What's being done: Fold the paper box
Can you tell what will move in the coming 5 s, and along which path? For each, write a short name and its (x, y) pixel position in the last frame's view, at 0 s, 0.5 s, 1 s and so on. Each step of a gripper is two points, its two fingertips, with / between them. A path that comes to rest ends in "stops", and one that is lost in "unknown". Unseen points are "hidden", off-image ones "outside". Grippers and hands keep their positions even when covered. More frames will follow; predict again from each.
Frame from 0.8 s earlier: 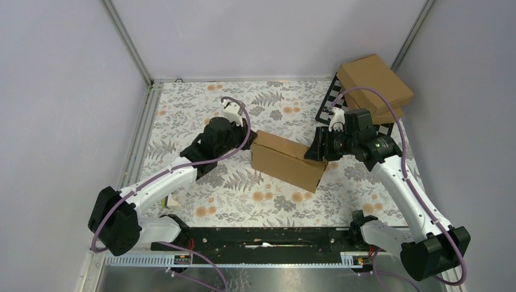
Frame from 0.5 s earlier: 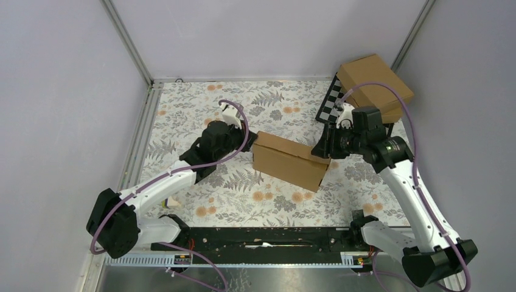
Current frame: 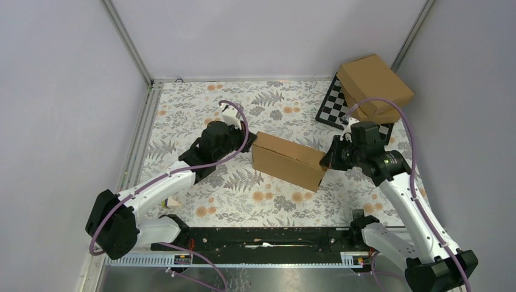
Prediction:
brown cardboard box: (289, 161) (289, 161) (289, 160) (288, 159) (286, 159) (283, 158) (282, 158) (305, 125) (329, 90) (367, 61) (377, 67)
robot's left gripper: (256, 136)/(256, 136) (263, 127)/(263, 127) (260, 137)/(260, 137) (257, 138)/(257, 138) (243, 137)/(251, 139) (228, 139)/(249, 143) (222, 140)/(242, 146) stops
robot's right gripper: (321, 162)/(321, 162) (329, 159)/(329, 159) (330, 151)/(330, 151) (326, 158)/(328, 158) (302, 146)/(321, 142) (283, 152)/(298, 139) (280, 160)/(292, 142) (286, 158)/(294, 147) (306, 114)/(320, 103) (359, 59)/(373, 47) (352, 74)/(369, 62)

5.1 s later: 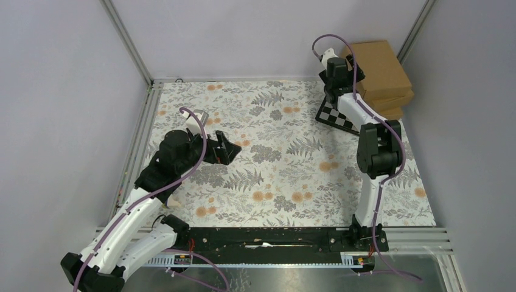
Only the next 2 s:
robot's left gripper: (220, 143)/(240, 147) (221, 143)/(241, 147) (216, 154)/(236, 155) (192, 144)/(215, 143) (173, 149)/(196, 144)
robot's right gripper: (342, 82)/(361, 71) (316, 94)/(341, 88) (331, 145)/(352, 145) (338, 145)/(360, 147) (337, 140)/(359, 143)

